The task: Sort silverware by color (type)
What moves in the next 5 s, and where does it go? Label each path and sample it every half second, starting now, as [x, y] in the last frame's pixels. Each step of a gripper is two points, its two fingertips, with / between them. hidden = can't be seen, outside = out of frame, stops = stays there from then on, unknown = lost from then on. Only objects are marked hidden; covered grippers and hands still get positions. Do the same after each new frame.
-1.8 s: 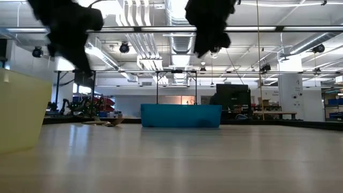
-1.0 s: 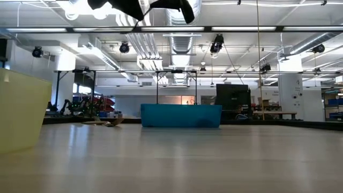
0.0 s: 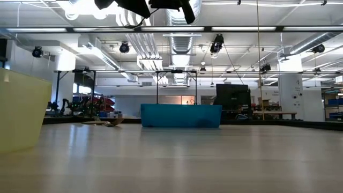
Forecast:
silver metal fork: [145, 18] [146, 15] [156, 29] [185, 130] [184, 130] [177, 130] [169, 130] [167, 130] [168, 130] [171, 129] [213, 60]
robot's left gripper: [150, 17]/[150, 17] [150, 15]/[150, 15] [146, 17]/[146, 17] [143, 25]/[144, 24] [117, 40]/[119, 38] [87, 17]/[89, 13] [86, 16]/[88, 12] [86, 15]/[88, 11] [87, 15]/[89, 11] [88, 15]/[90, 12] [82, 15]/[84, 11]
robot's right gripper: [151, 4]/[152, 6] [152, 5]/[152, 5] [157, 0]/[158, 1] [191, 11]/[195, 18] [199, 64]/[196, 67] [206, 127]/[199, 126] [182, 121]/[178, 120] [175, 114]/[170, 114] [178, 126]/[173, 125] [175, 129]/[175, 129] [201, 66]/[201, 66]

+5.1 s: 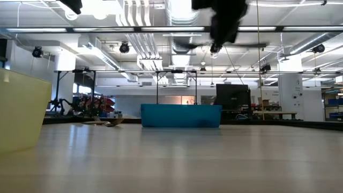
robot's left gripper: [80, 14]/[82, 10] [75, 7]/[75, 3] [74, 5]/outside [77, 17]/[76, 13] [93, 79]/[92, 78] [111, 93]/[110, 94] [107, 115]/[104, 116] [105, 118]/[103, 119] [106, 120]/[104, 120] [105, 124]/[103, 124] [107, 123]/[107, 123]
robot's right gripper: [215, 46]/[215, 46] outside outside outside outside [291, 21]/[288, 26] [263, 36]/[262, 38] [260, 38]/[259, 40] stops

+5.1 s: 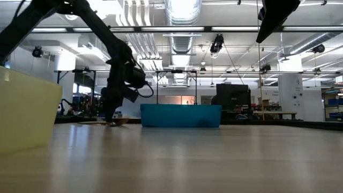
wooden fork: [104, 122] [101, 122] [101, 122] [101, 122] [101, 117] [102, 113] [102, 108] [67, 75] [33, 43] [7, 15] hidden
robot's left gripper: [107, 122]/[107, 122] [111, 122]/[111, 122] [111, 122]/[111, 122] [111, 122]/[112, 122] [110, 123]/[112, 124] [110, 123]/[110, 124] [118, 107]/[118, 107] [113, 40]/[113, 40] [22, 42]/[22, 42] outside outside
robot's right gripper: [259, 39]/[258, 41] [259, 39]/[258, 41] [259, 39]/[258, 41] [259, 39]/[258, 41] [259, 39]/[258, 41] [259, 39]/[258, 41] [259, 39]/[258, 41] [258, 38]/[257, 40] [252, 37]/[252, 39] [265, 60]/[265, 61] [270, 66]/[271, 67]

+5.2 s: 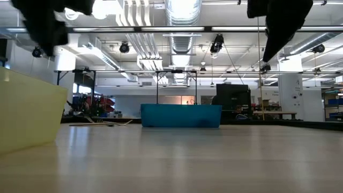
wooden fork: [101, 124] [101, 124] [101, 124] [101, 124] [101, 124] [101, 124] [105, 97] [71, 43] [15, 21] hidden hidden
robot's left gripper: [49, 56]/[45, 46] [106, 93]/[110, 92] [99, 121]/[102, 121] [104, 117]/[105, 118] [100, 124]/[102, 126] [100, 128]/[100, 128] [106, 106]/[106, 106] [89, 43]/[89, 43] outside outside [68, 52]/[67, 50]
robot's right gripper: [266, 59]/[266, 61] [264, 55]/[262, 55] [263, 58]/[261, 58] [259, 61]/[258, 61] [258, 61]/[258, 61] [258, 61]/[258, 61] [258, 61]/[258, 61] [260, 63]/[259, 63] [261, 63]/[259, 63] [259, 63]/[258, 63] [250, 59]/[249, 59]

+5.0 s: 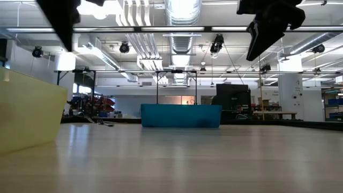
silver metal fork: [107, 123] [107, 123] [107, 123] [107, 123] [107, 123] [107, 123] [107, 123] [107, 124] [102, 117] [126, 81] [155, 50]
robot's left gripper: [68, 52]/[67, 50] [107, 75]/[112, 75] [101, 105]/[107, 105] [107, 123]/[112, 123] [106, 122]/[112, 122] [105, 120]/[110, 120] [104, 123]/[110, 123] [104, 128]/[106, 128] [102, 122]/[102, 122] [128, 82]/[128, 82] [157, 48]/[157, 48]
robot's right gripper: [250, 59]/[249, 59] [244, 56]/[243, 56] [242, 55]/[242, 56] [240, 57]/[240, 57] [241, 58]/[241, 58] [241, 58]/[240, 58] [241, 58]/[240, 58] [241, 58]/[241, 58] [241, 58]/[241, 58] [231, 52]/[232, 53] [197, 27]/[201, 32]

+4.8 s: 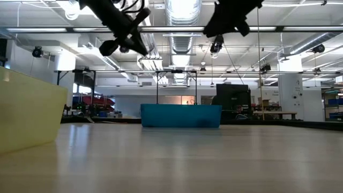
silver metal fork: [145, 56] [171, 47] [187, 36] [190, 34] [192, 35] [195, 37] hidden hidden hidden hidden hidden
robot's left gripper: [147, 55]/[147, 55] [170, 46]/[170, 46] [189, 30]/[189, 30] [188, 34]/[188, 34] [197, 26]/[197, 26] [197, 26]/[197, 26] [182, 27]/[182, 27] [164, 25]/[164, 25] [153, 18]/[153, 18] [154, 14]/[154, 14] [128, 36]/[128, 36]
robot's right gripper: [206, 35]/[208, 37] [193, 22]/[199, 30] [193, 23]/[198, 31] [191, 27]/[195, 34] [191, 28]/[195, 35] [193, 31]/[193, 32] [218, 27]/[218, 27] outside outside outside outside

